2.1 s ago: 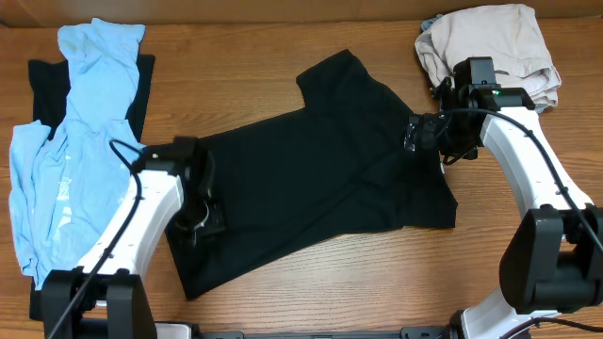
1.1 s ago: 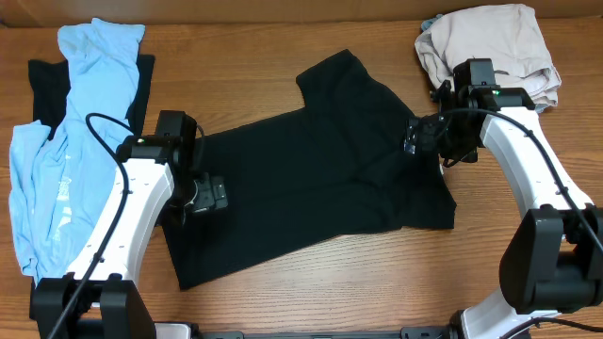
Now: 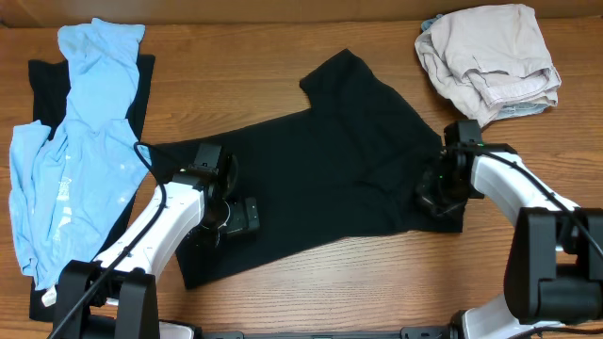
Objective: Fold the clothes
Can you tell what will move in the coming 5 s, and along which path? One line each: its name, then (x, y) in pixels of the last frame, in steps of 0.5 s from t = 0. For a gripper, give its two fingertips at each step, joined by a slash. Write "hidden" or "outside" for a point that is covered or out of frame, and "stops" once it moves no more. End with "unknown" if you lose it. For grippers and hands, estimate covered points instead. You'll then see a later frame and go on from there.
black t-shirt: (307, 178) (345, 186) (357, 189) (357, 189) (357, 189) (357, 189) (357, 189) (355, 190) stops
robot's left gripper: (210, 238)/(253, 225) (186, 225)/(227, 208) (157, 184)/(198, 167) (159, 127)/(202, 117) (179, 128)/(212, 124) (193, 136)/(225, 137) (204, 137)/(223, 138) (214, 146)/(214, 146) (209, 150)/(210, 150) stops
robot's right gripper: (419, 205)/(426, 209) (463, 237)/(465, 240) (463, 237)/(472, 248) (485, 165)/(518, 191) (453, 103)/(491, 117) (443, 106)/(481, 118) (443, 106)/(481, 118) (451, 73)/(485, 82) (391, 55)/(426, 57) (380, 77)/(409, 78) (391, 81)/(408, 78)

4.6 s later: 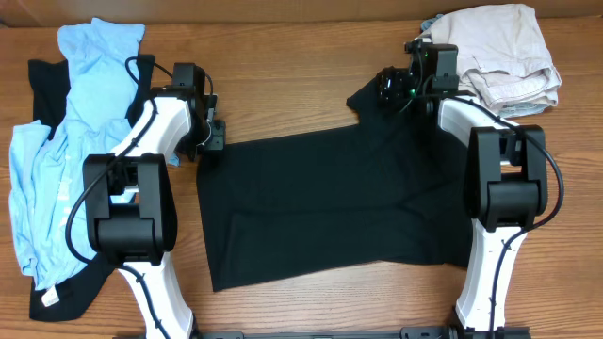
black t-shirt: (351, 191) (351, 191) (351, 191) (351, 191) (346, 194) (342, 197) (340, 201) (343, 211) stops
robot's left gripper: (209, 149)/(210, 149) (209, 149)/(210, 149) (209, 149)/(210, 149) (209, 147)/(209, 147) (196, 150)/(196, 150) (198, 144)/(198, 144) (206, 166)/(207, 166) (204, 179)/(204, 179) (192, 207)/(222, 208) (192, 178)/(221, 179) (207, 143)/(247, 143)
robot's right gripper: (380, 78)/(409, 78) (393, 81)/(407, 79) (403, 90)/(403, 90) (407, 88)/(407, 88) (417, 100)/(417, 100) (432, 109)/(433, 109) (450, 131)/(451, 131) (454, 160)/(454, 160) (456, 163)/(465, 167) (456, 159)/(480, 171) (451, 150)/(474, 162)

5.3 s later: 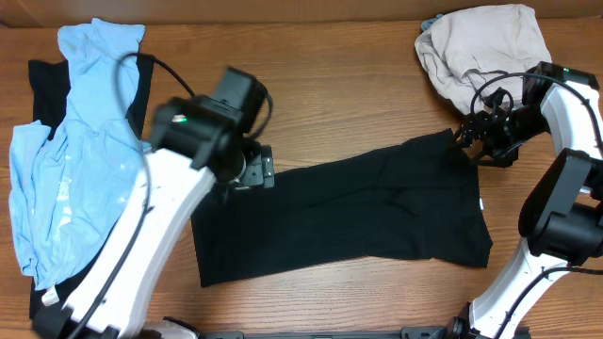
black t-shirt: (346, 212) (346, 212) (342, 208) (331, 197) (323, 189) (323, 189) (323, 189) (321, 190) (314, 189) (319, 191) (337, 196)
robot's left gripper: (210, 185)/(258, 178) (226, 218)/(243, 213) (232, 224)/(243, 221) (210, 163)/(220, 160) (188, 148)/(219, 145) (164, 164)/(194, 161) (170, 172)/(194, 171) (186, 171)/(187, 171) (172, 151)/(173, 151) (221, 137)/(221, 137) (291, 164)/(292, 165)

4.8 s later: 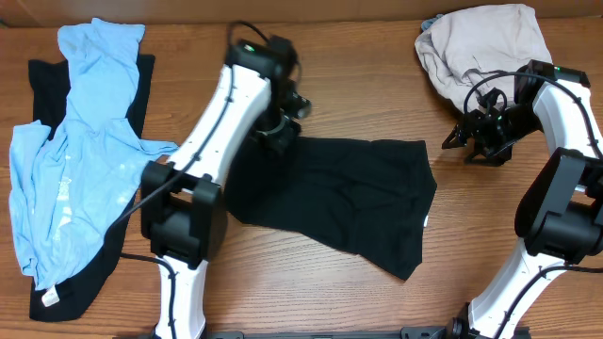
black t-shirt: (336, 196) (338, 196) (339, 196) (342, 196) (345, 196) (349, 197) (350, 197) (349, 197) (349, 197) (347, 197) (343, 197)
robot's left gripper: (273, 153)/(276, 154) (300, 164)/(323, 180) (264, 160)/(303, 179) (282, 174)/(290, 179) (295, 192)/(296, 192) (315, 212)/(342, 242) (322, 149)/(355, 180) (280, 100)/(320, 125) (269, 96)/(310, 119) stops
robot's right gripper: (444, 148)/(465, 161) (444, 148)/(465, 161) (444, 147)/(466, 161) (443, 147)/(466, 161) (443, 147)/(466, 161) (443, 147)/(467, 161) (433, 162)/(458, 177) (424, 181)/(445, 193) (419, 200)/(445, 214) (405, 187)/(427, 202) (399, 192)/(415, 203)

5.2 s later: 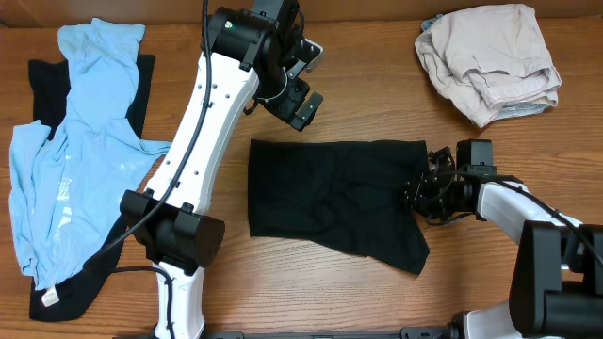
black t-shirt: (340, 197) (372, 195) (385, 182) (350, 176) (328, 182) (324, 184) (324, 184) (324, 185) (324, 191) (326, 197) (326, 198)
robot's left gripper: (268, 95)/(309, 119) (265, 95)/(306, 119) (255, 91)/(296, 115) (221, 77)/(266, 95) (208, 69)/(254, 84) (208, 67)/(254, 81) (210, 67)/(256, 81) (210, 67)/(256, 81) (208, 64)/(254, 78) (170, 61)/(219, 68) (168, 61)/(217, 68)
robot's right gripper: (394, 196)/(405, 202) (429, 201)/(429, 202) (445, 155)/(445, 155) (341, 158)/(341, 158) (278, 211)/(300, 206) (300, 185)/(331, 179) (325, 197)/(346, 193) (356, 225)/(356, 225) (343, 258)/(366, 256) (305, 185)/(338, 181) (320, 175)/(321, 175)

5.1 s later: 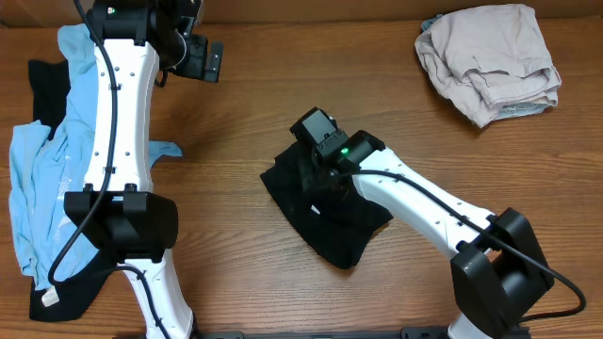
black t-shirt: (326, 198) (323, 199) (321, 201) (319, 202) (319, 201) (321, 199) (332, 188) (364, 155) (370, 148) stops
robot's right gripper: (317, 174)/(317, 174) (264, 204)/(283, 197) (286, 191)/(325, 186) (319, 210)/(357, 208) (327, 225)/(363, 222) (349, 208)/(384, 210) (365, 183)/(399, 187) (398, 113)/(438, 134) (367, 128)/(387, 171) (353, 154)/(360, 195) (364, 170)/(369, 194)

